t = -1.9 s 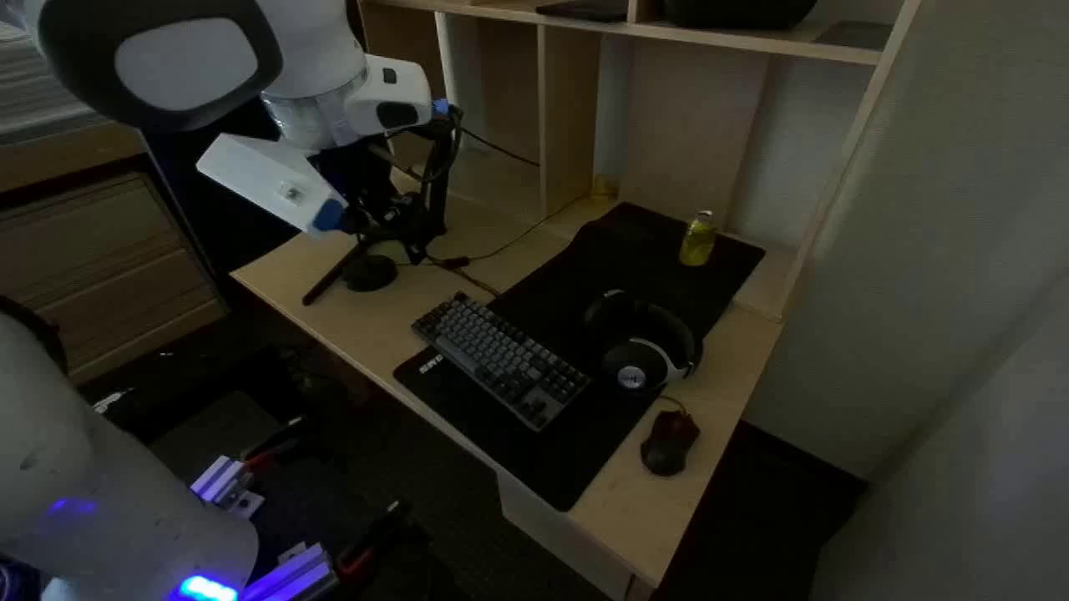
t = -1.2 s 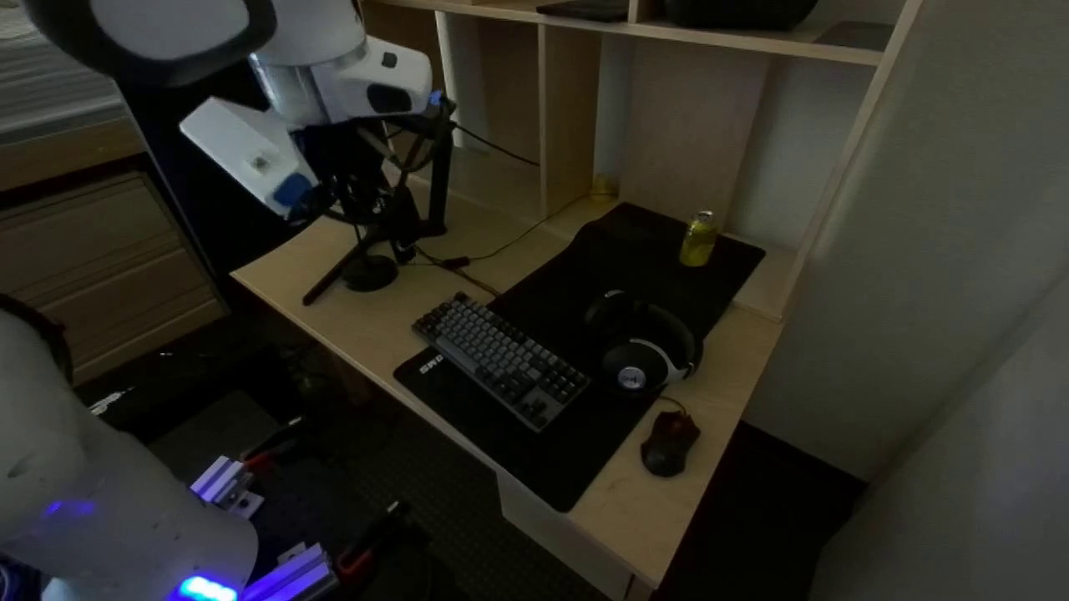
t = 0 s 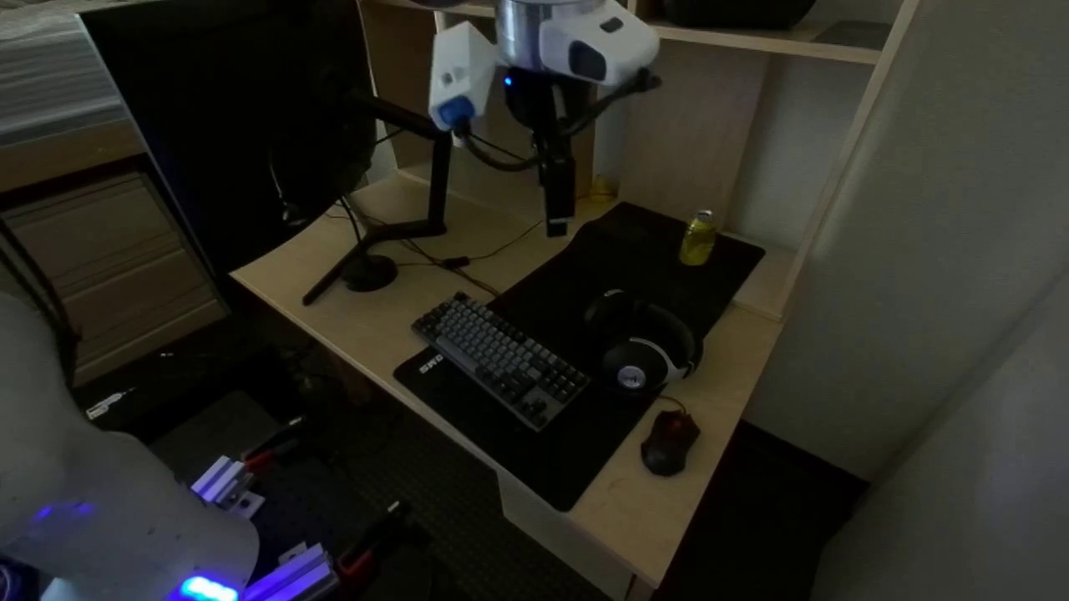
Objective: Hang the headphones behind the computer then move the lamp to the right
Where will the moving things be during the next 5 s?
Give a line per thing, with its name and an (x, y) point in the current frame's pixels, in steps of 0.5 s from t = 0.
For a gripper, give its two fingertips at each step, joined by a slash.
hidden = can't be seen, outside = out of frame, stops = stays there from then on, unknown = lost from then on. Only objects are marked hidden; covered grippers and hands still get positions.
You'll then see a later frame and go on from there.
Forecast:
black and white headphones: (641, 339) (641, 339) (641, 339) (641, 339) (641, 339) (641, 339) (641, 339) (641, 339) (641, 339) (642, 337) (647, 313)
gripper: (560, 232)/(549, 185) (578, 242)/(573, 196) (651, 277)/(664, 235) (651, 283)/(672, 246) (637, 283)/(672, 265) (642, 290)/(682, 277) (676, 334)/(723, 330) (671, 343)/(717, 344) (670, 360)/(706, 362) (686, 359)/(699, 359) (696, 304)/(705, 302)

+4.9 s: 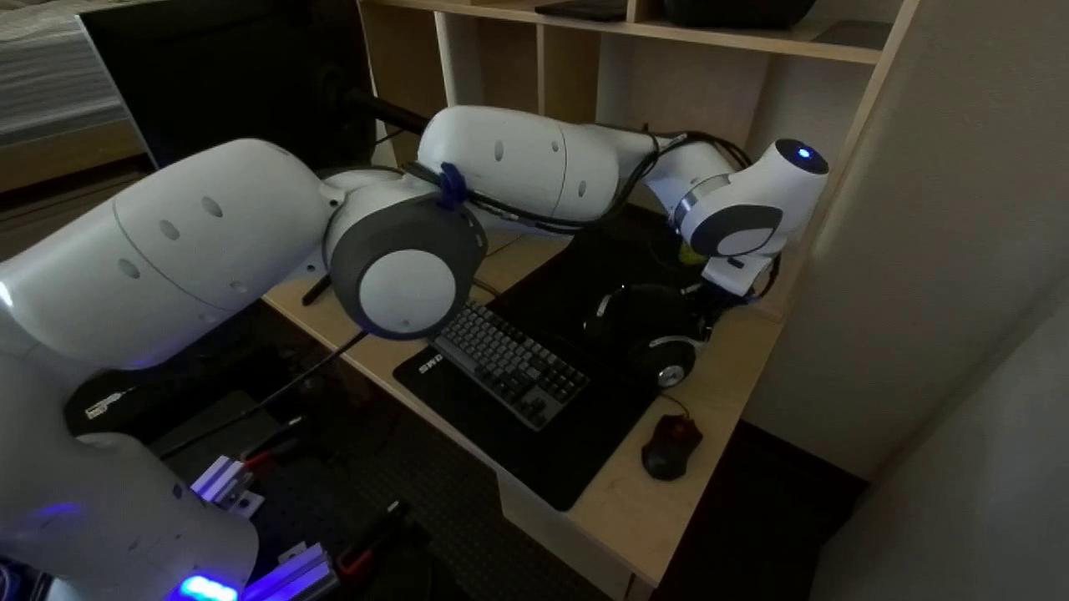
black and white headphones: (646, 332) (649, 260) (649, 193) (617, 162) (530, 131) (475, 112) (408, 93) (382, 86) (361, 80) stops
gripper: (694, 324)/(703, 322) (703, 232)/(711, 228) (672, 153)/(677, 145) (645, 134)/(650, 126) (527, 83)/(529, 74) (486, 66)/(486, 58) (377, 37)/(375, 28) (377, 45)/(375, 37) (342, 26)/(338, 17) stops

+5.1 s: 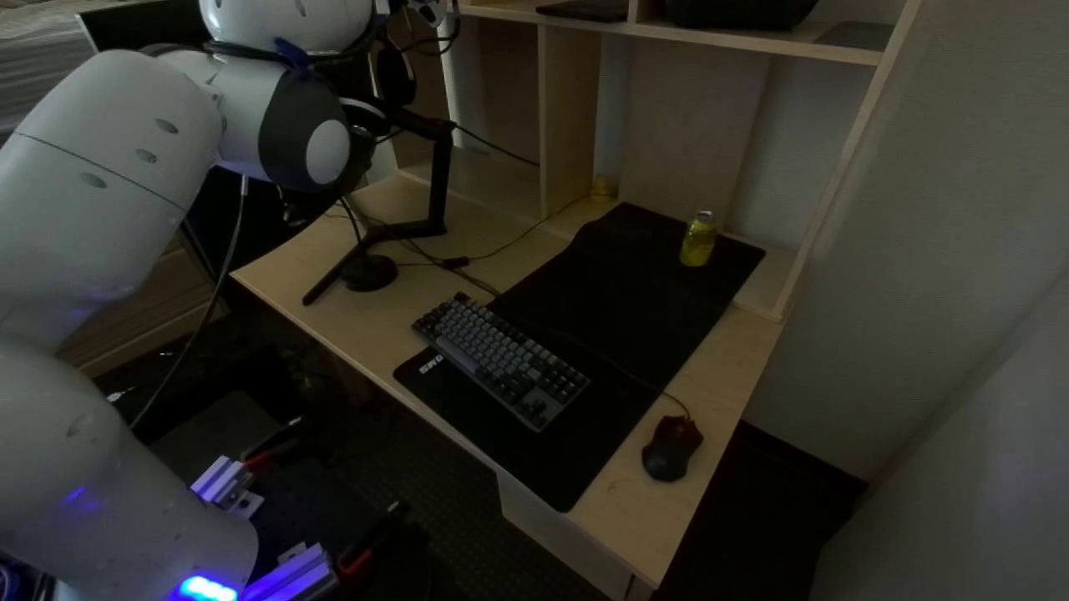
black and white headphones: (362, 87) (368, 92) (374, 97) (382, 103) (382, 107) (369, 106) (357, 102) (353, 101) (363, 107) (380, 118) (398, 132)
gripper: (343, 32)/(339, 22) (346, 37)/(342, 27) (350, 46)/(346, 36) (371, 58)/(367, 49) (363, 67)/(359, 58) (352, 51)/(350, 41) (340, 42)/(338, 32) (338, 44)/(336, 34) (349, 48)/(347, 38) (380, 73)/(378, 64) (388, 95)/(387, 70)

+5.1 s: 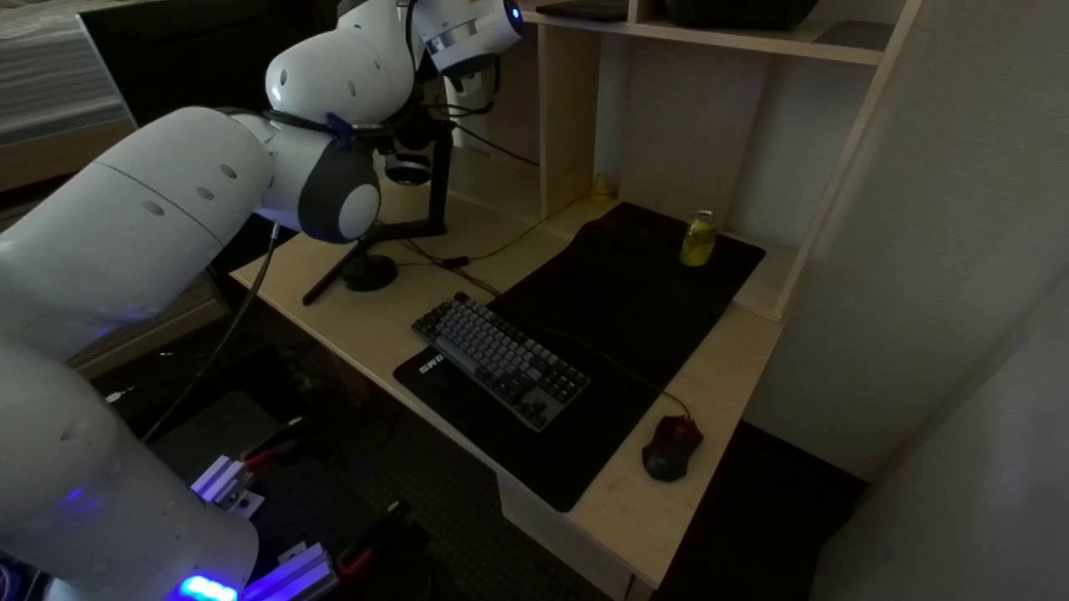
black and white headphones: (401, 134) (398, 143) (408, 148) stops
gripper: (390, 96)/(390, 69) (413, 96)/(418, 64) (405, 73)/(416, 46) (365, 0)/outside outside (317, 11)/(343, 14) (303, 19)/(320, 23) (315, 32)/(325, 31) outside (302, 0)/outside (284, 21)/(291, 28)

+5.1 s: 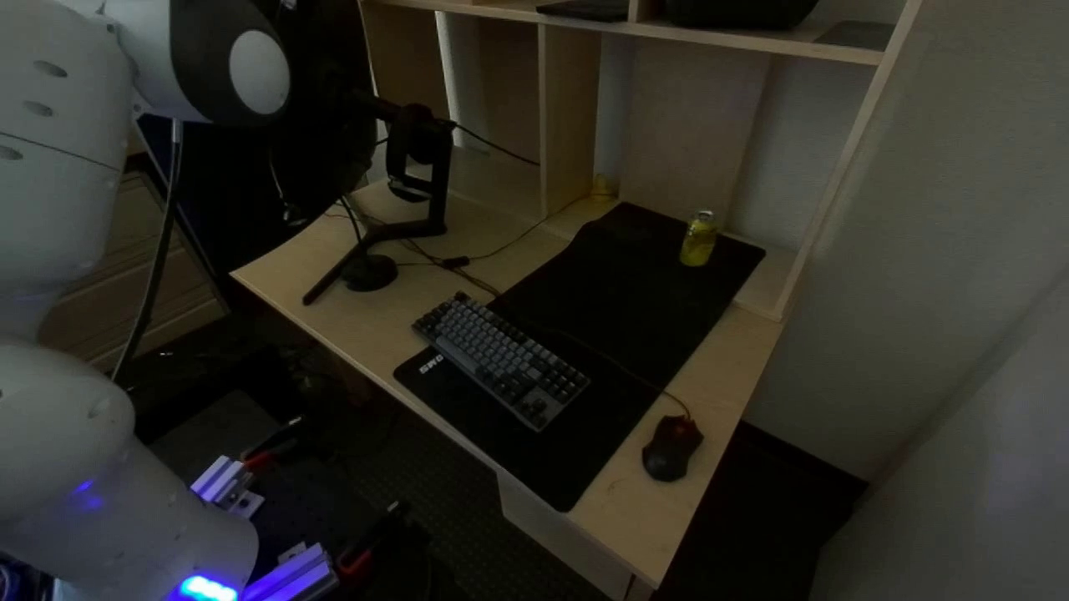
gripper: (290, 32)/(299, 41) (363, 96)/(373, 95) (344, 94)/(342, 86) (325, 102)/(316, 93) (316, 99)/(319, 90) (309, 96)/(325, 89) (338, 91)/(364, 85) (402, 87)/(434, 87) (305, 22)/(339, 34) (303, 38)/(344, 54) (252, 31)/(307, 49)

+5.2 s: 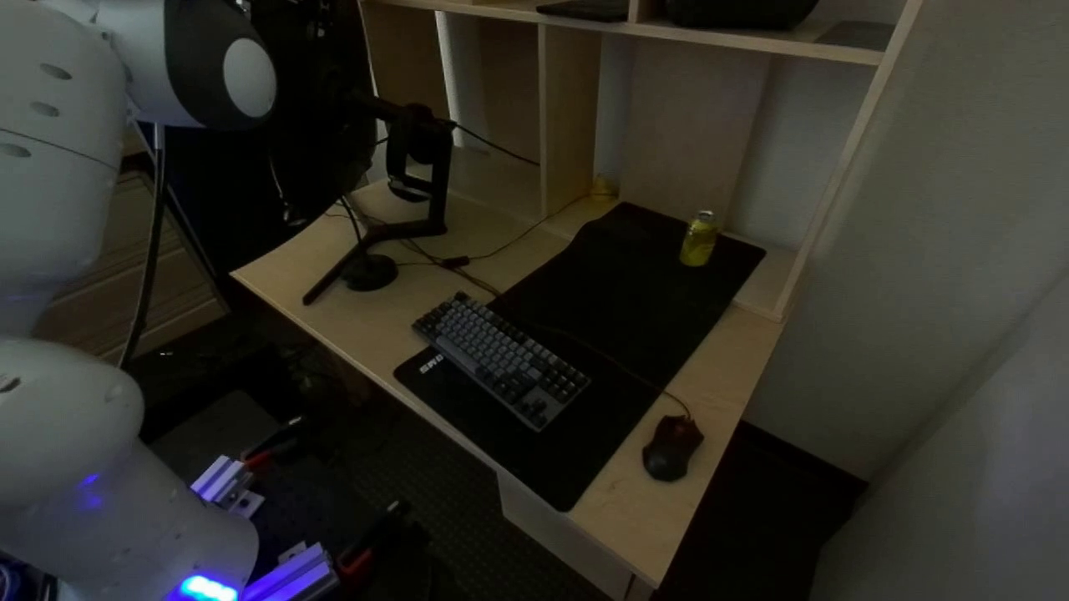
gripper: (255, 33)/(310, 51) (269, 12)/(324, 26) (325, 3)/(378, 16) outside/(404, 16) outside outside (387, 2)/(434, 7) (383, 5)/(432, 12) (383, 5)/(432, 13) (417, 32)/(465, 34) (393, 66)/(446, 79)

